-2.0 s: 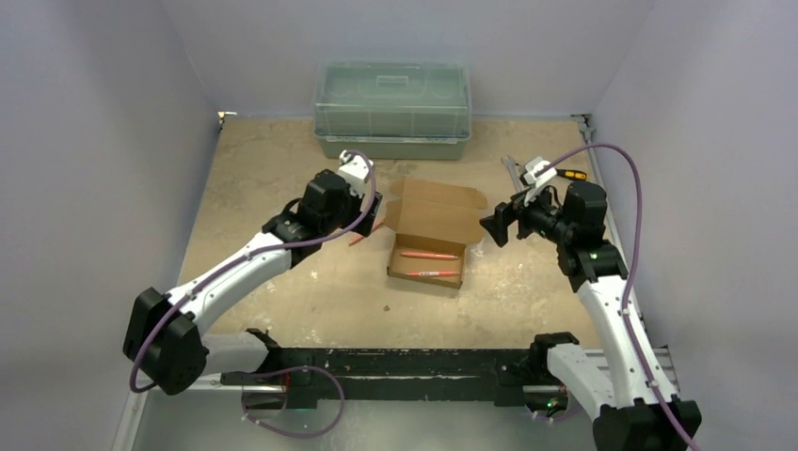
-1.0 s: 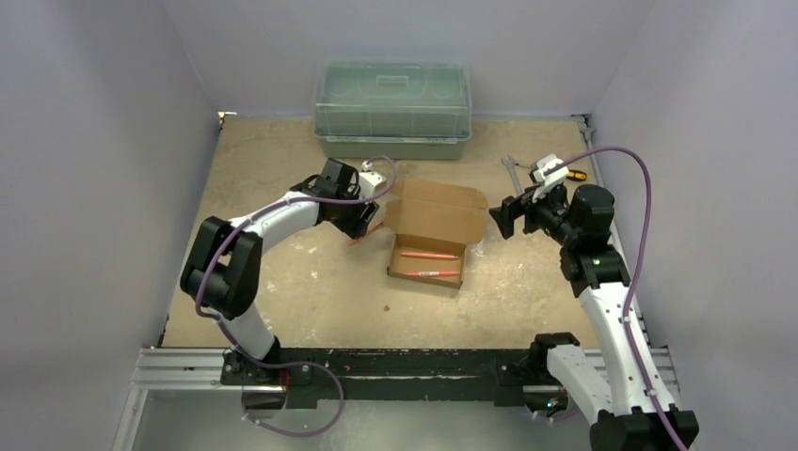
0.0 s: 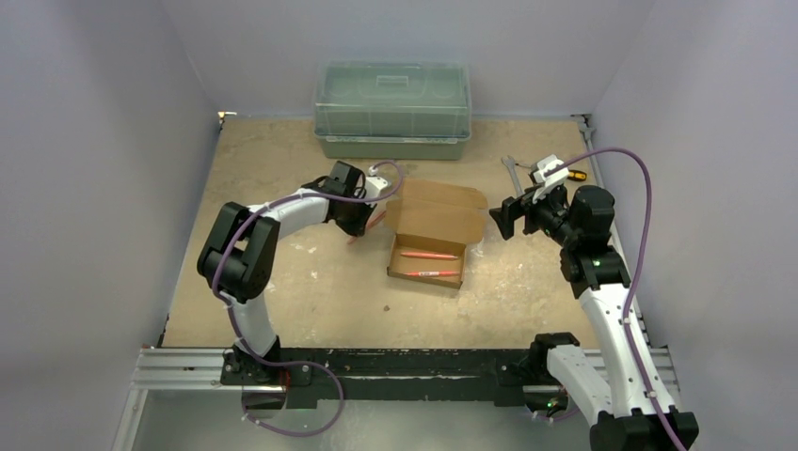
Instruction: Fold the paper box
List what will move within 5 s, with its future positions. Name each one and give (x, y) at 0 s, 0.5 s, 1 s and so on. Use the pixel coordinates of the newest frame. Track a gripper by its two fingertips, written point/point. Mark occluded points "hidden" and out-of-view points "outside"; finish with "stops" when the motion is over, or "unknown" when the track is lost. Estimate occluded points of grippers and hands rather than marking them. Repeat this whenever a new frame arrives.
red pen: (365, 229) hidden (423, 223) (425, 241) (427, 260) (429, 265) (429, 265) (429, 265) (432, 268) (426, 267) (425, 267)
robot's left gripper: (361, 232)/(362, 233) (338, 212)/(340, 213) (406, 233)/(406, 235) (422, 254)/(422, 256) (417, 246)/(419, 253) (358, 204)/(371, 208) (363, 213)/(366, 213) (385, 218)/(387, 218) (407, 233)/(408, 234) (402, 234)/(403, 234) (366, 221)/(374, 222)
robot's right gripper: (492, 209)/(525, 190) (492, 209)/(525, 189) (492, 211)/(525, 190) (491, 212)/(523, 191) (491, 212)/(523, 191) (483, 221)/(511, 200) (504, 209)/(512, 206) (486, 225)/(489, 224) (468, 232)/(470, 231) (464, 232)/(468, 230) (474, 216)/(494, 197)

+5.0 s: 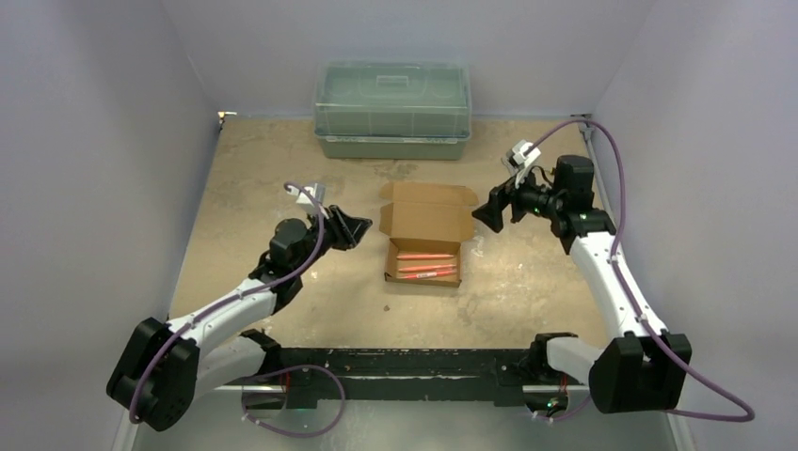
red pen: (425, 257) (425, 257) (426, 257) (433, 262) (434, 262) (437, 263) (434, 264) (429, 263) (425, 261) (426, 258) (437, 246)
robot's left gripper: (362, 220)/(370, 220) (374, 217)/(381, 218) (384, 220)/(386, 220) (392, 225)/(393, 226) (393, 225)/(394, 225) (392, 231)/(393, 232) (390, 232)/(391, 233) (387, 229)/(388, 229) (386, 226)/(387, 227) (386, 225)/(387, 226) (369, 229)/(395, 238)
robot's right gripper: (473, 211)/(495, 189) (462, 182)/(479, 162) (443, 192)/(453, 178) (446, 194)/(449, 190) (449, 200)/(449, 200) (448, 202)/(448, 202) (448, 210)/(457, 189) (450, 210)/(462, 177) (447, 212)/(454, 185) (448, 205)/(448, 203) (451, 206)/(451, 205)

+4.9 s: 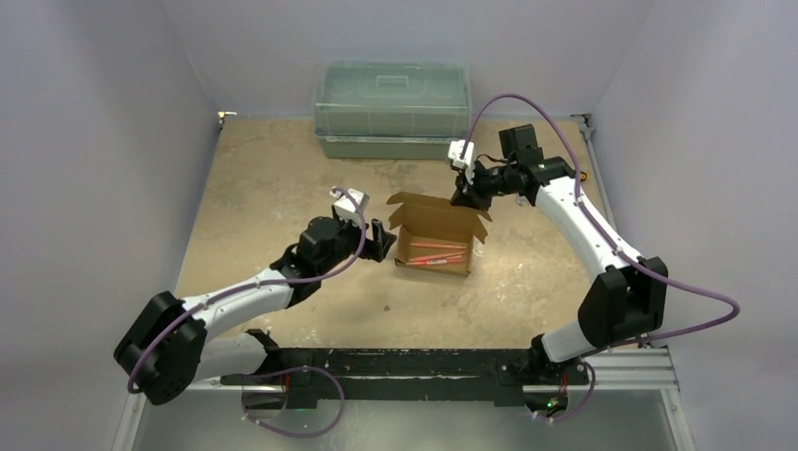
robot's left gripper: (370, 225)/(395, 236) (384, 252)/(405, 259) (395, 245)/(400, 246) (395, 248)/(396, 249) (394, 244)/(401, 247) (391, 238)/(400, 241) (352, 230)/(355, 230) (380, 232)/(383, 232) (384, 230)/(386, 230) (359, 220)/(365, 221) (388, 231)/(390, 231)
robot's right gripper: (451, 202)/(451, 201) (449, 204)/(450, 203) (448, 206)/(448, 205) (447, 207)/(447, 206) (446, 207)/(446, 206) (444, 208)/(444, 207) (442, 214)/(443, 213) stops

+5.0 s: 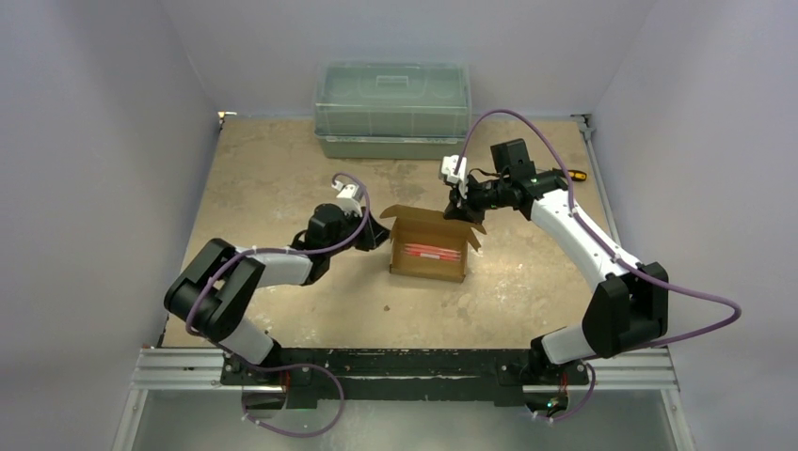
red pen: (431, 252) (432, 251) (433, 251) (434, 250) (434, 250) (434, 249) (434, 249) (434, 248) (434, 242) (429, 235) (428, 235)
red pen: (433, 248) (433, 248) (435, 247) (435, 247) (435, 246) (435, 245) (435, 245) (435, 244) (434, 239) (428, 232) (427, 232)
red pen with white label: (431, 255) (432, 255) (433, 254) (434, 254) (434, 253) (434, 253) (434, 253) (434, 252) (435, 245) (431, 238) (431, 239)
robot's left gripper: (390, 232)/(392, 232) (396, 237)/(398, 237) (388, 238)/(390, 238) (386, 246)/(390, 246) (389, 260)/(396, 260) (381, 240)/(391, 242) (371, 209)/(399, 234) (407, 207)/(415, 225) (412, 223)/(413, 224) (406, 220)/(407, 221) (404, 221)/(405, 223)
robot's right gripper: (443, 216)/(444, 215) (444, 219)/(444, 218) (445, 223)/(445, 222) (446, 225)/(446, 224) (445, 226)/(445, 225) (444, 226)/(445, 225) (445, 223)/(445, 222) (444, 225)/(444, 223) (444, 223)/(445, 213) (469, 199)/(484, 171) (479, 191)/(480, 190)

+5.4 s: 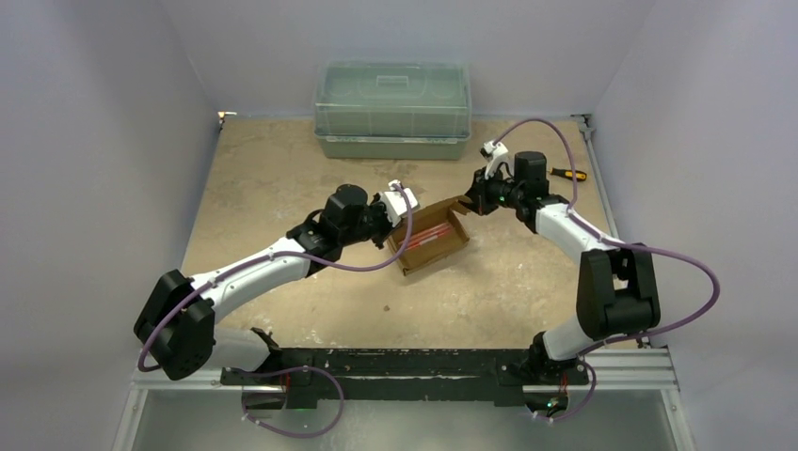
robot's left gripper: (404, 222)/(405, 223) (404, 221)/(404, 222) (405, 222)/(405, 223) (406, 224)/(407, 225) (407, 228)/(407, 229) (408, 240)/(409, 242) (408, 252)/(409, 255) (409, 248)/(416, 261) (406, 249)/(420, 268) (370, 238)/(392, 243) (372, 258)/(393, 254)
robot's right gripper: (459, 201)/(460, 200) (462, 209)/(462, 209) (458, 214)/(459, 214) (465, 218)/(465, 218) (480, 204)/(481, 204) (463, 216)/(472, 186) (453, 221)/(459, 201) (449, 226)/(453, 211) (446, 243)/(448, 238) stops

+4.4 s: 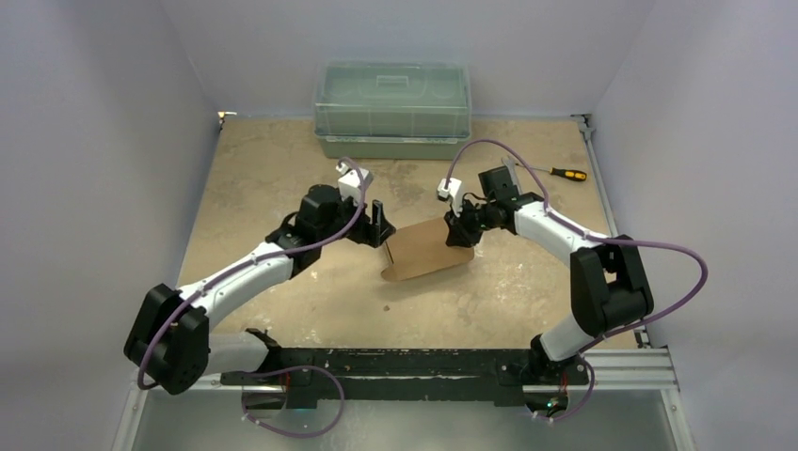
brown cardboard box: (426, 249) (426, 249) (425, 249) (426, 246) (428, 245) (432, 244) (434, 244) (428, 238) (421, 231) (400, 229) (418, 241)
robot's left gripper: (373, 220)/(395, 230) (371, 255)/(393, 253) (377, 257)/(392, 253) (383, 252)/(393, 249) (378, 256)/(395, 251) (382, 256)/(399, 250) (398, 251)/(409, 243) (406, 251)/(412, 245) (394, 229)/(406, 228) (395, 197)/(414, 208) (414, 239)/(423, 253)
robot's right gripper: (446, 243)/(448, 239) (445, 242)/(447, 238) (441, 245)/(445, 236) (450, 227)/(467, 219) (452, 237)/(459, 238) (457, 237)/(461, 239) (458, 238)/(461, 240) (458, 236)/(464, 239) (481, 205)/(495, 196) (490, 201)/(506, 186) (497, 200)/(513, 188)

